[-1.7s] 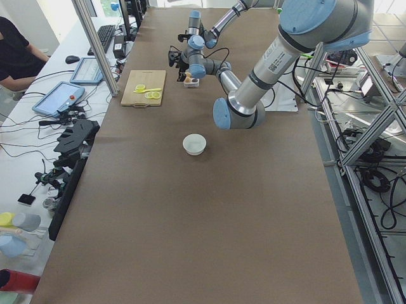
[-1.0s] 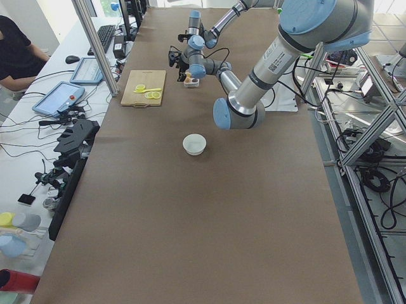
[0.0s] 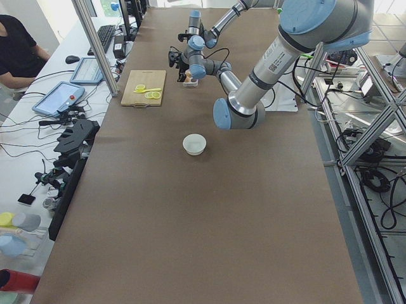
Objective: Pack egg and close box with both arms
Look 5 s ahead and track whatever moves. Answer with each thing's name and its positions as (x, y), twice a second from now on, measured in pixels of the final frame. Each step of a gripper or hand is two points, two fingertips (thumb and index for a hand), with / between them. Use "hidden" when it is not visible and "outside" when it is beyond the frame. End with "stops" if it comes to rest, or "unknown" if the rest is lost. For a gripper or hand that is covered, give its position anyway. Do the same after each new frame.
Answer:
robot's left gripper: (178, 81)/(177, 69) (179, 83)/(177, 71) (178, 80)/(178, 77) (180, 82)/(180, 82) (184, 85)/(184, 85) (188, 87)/(188, 87) (188, 86)/(188, 86) stops
robot's right gripper: (190, 65)/(190, 65) (190, 64)/(190, 65) (189, 63)/(189, 63) (188, 61)/(188, 61) (188, 60)/(188, 60) (187, 59)/(188, 59) (187, 59)/(187, 59) (187, 58)/(187, 58) (187, 57)/(187, 57) stops

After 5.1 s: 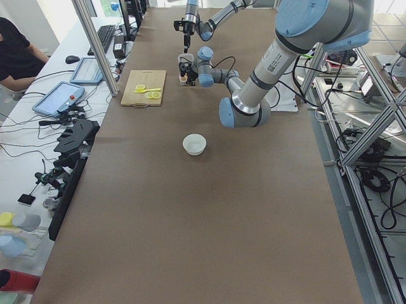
robot's right gripper: (186, 54)/(186, 54) (185, 54)/(185, 54) (186, 54)/(186, 54) (187, 55)/(187, 55) (187, 56)/(187, 57) (187, 58)/(187, 59) (188, 60)/(188, 60) (188, 60)/(188, 61) stops

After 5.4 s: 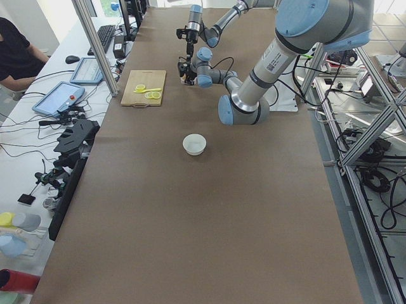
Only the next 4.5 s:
hand on the left: outside outside outside outside outside outside outside (39, 57)/(43, 59) (34, 53)/(38, 55) (28, 49)/(33, 51)
robot's left gripper: (186, 82)/(186, 82) (181, 80)/(181, 80) (178, 86)/(177, 80) (175, 90)/(173, 76) (168, 94)/(166, 80) (152, 111)/(156, 98) (164, 162)/(171, 146) (174, 200)/(180, 180) (177, 216)/(181, 194) (173, 218)/(179, 196)
robot's right gripper: (188, 63)/(189, 64) (188, 62)/(188, 64) (187, 57)/(190, 61) (187, 45)/(190, 49) (184, 31)/(186, 32) (186, 23)/(184, 18) (195, 16)/(192, 9) (203, 13)/(202, 9) (203, 10)/(201, 5) (202, 9)/(201, 5)

